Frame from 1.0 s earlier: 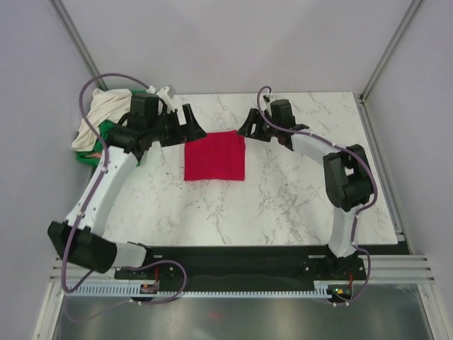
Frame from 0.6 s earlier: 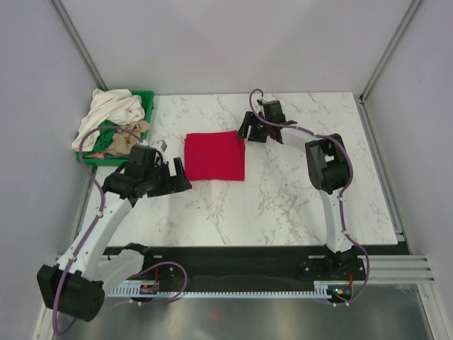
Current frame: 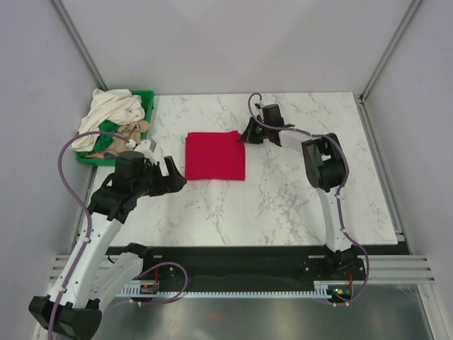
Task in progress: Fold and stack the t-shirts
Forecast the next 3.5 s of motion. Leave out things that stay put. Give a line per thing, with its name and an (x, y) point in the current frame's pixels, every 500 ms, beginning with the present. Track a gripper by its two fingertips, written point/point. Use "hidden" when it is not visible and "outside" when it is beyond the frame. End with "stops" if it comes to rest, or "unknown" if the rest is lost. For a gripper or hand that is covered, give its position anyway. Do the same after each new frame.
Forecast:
folded red t-shirt: (215, 156) (283, 126) (296, 119) (300, 117) (320, 113) (326, 111) stops
robot's left gripper: (163, 184)/(185, 180) (157, 184)/(180, 180) (150, 183)/(172, 176) (147, 182)/(169, 175) stops
robot's right gripper: (241, 141)/(241, 141) (309, 112)/(309, 112) (322, 93)/(343, 96) (261, 110)/(276, 115) (289, 117)/(303, 123) (290, 119)/(305, 125) (268, 104)/(286, 107) (247, 172)/(266, 171)

